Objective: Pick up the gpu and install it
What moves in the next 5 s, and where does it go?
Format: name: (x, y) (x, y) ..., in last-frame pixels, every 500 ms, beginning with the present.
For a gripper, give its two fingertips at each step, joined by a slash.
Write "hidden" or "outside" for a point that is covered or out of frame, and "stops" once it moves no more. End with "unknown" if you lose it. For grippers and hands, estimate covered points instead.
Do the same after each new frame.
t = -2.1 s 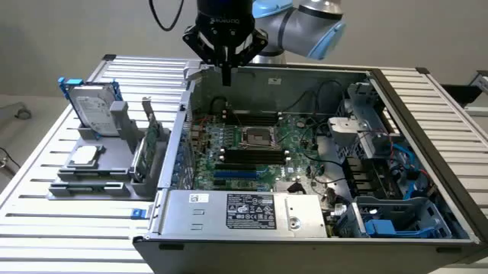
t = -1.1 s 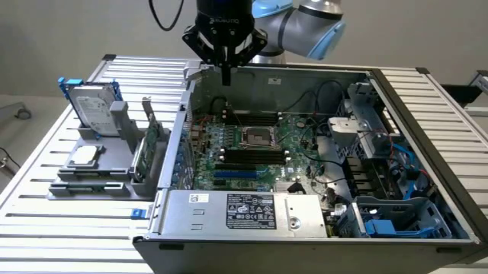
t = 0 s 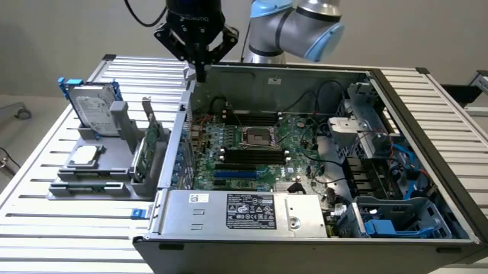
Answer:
gripper: (202, 79)/(202, 79) (190, 80)/(190, 80) (178, 81)/(177, 81) (165, 83)/(165, 83) (153, 84)/(153, 84) (146, 87)/(146, 87) (144, 90)/(144, 90) (142, 92)/(142, 92) (139, 94)/(138, 94) (134, 95)/(134, 95) (134, 95)/(134, 95)

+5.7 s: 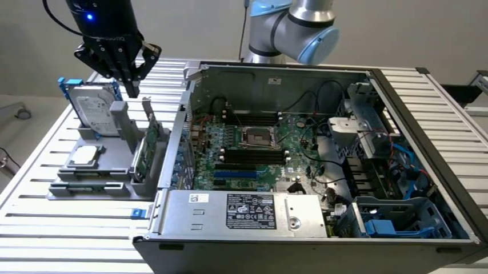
gripper: (134, 95)/(134, 95) (135, 95)/(134, 95) (140, 95)/(129, 95) (142, 95)/(127, 95) (142, 95)/(127, 95) (141, 98)/(126, 97) (140, 102)/(125, 102) (140, 107)/(125, 107) (141, 112)/(126, 112) (140, 117)/(126, 117) (141, 123)/(126, 123)

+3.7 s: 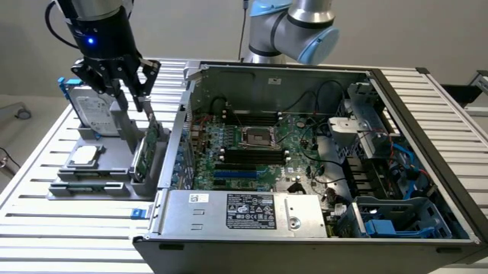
gripper: (140, 109)/(126, 108) (140, 114)/(126, 114) (140, 120)/(126, 119) (141, 124)/(126, 125) (141, 129)/(127, 129) (142, 132)/(128, 133) (143, 135)/(129, 136) (145, 138)/(131, 138) (146, 140)/(132, 140) (147, 142)/(133, 142) (148, 143)/(135, 144)

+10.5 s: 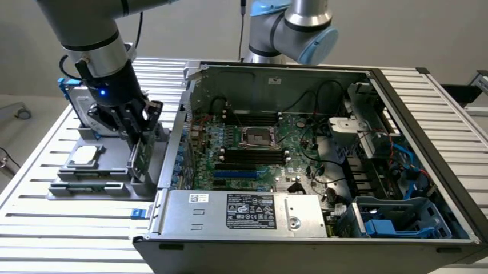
green graphics card: (143, 148) (141, 140) (139, 132) (141, 124) (143, 116) (145, 108) (154, 103) (166, 99) (178, 94) (190, 91) (203, 91)
gripper: (145, 142)/(137, 142) (142, 134)/(134, 134) (139, 126)/(131, 126) (137, 117)/(128, 118) (138, 108)/(129, 108) (145, 99)/(136, 99) (155, 88)/(145, 89) (166, 78)/(156, 78) (179, 74)/(169, 75) (194, 75)/(183, 75) (208, 75)/(198, 76)

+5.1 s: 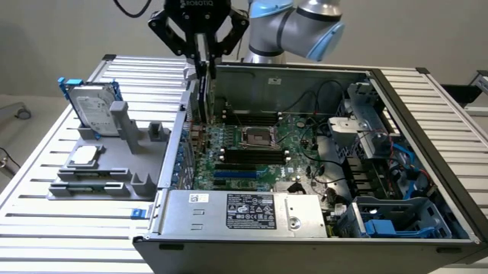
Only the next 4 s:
green graphics card: (206, 91) (221, 94) (235, 97) (250, 101) (263, 106) (273, 110) stops
gripper: (211, 75)/(201, 76) (225, 78)/(215, 78) (239, 82)/(229, 82) (252, 86)/(242, 87) (265, 90)/(255, 91) (275, 94)/(266, 94) stops

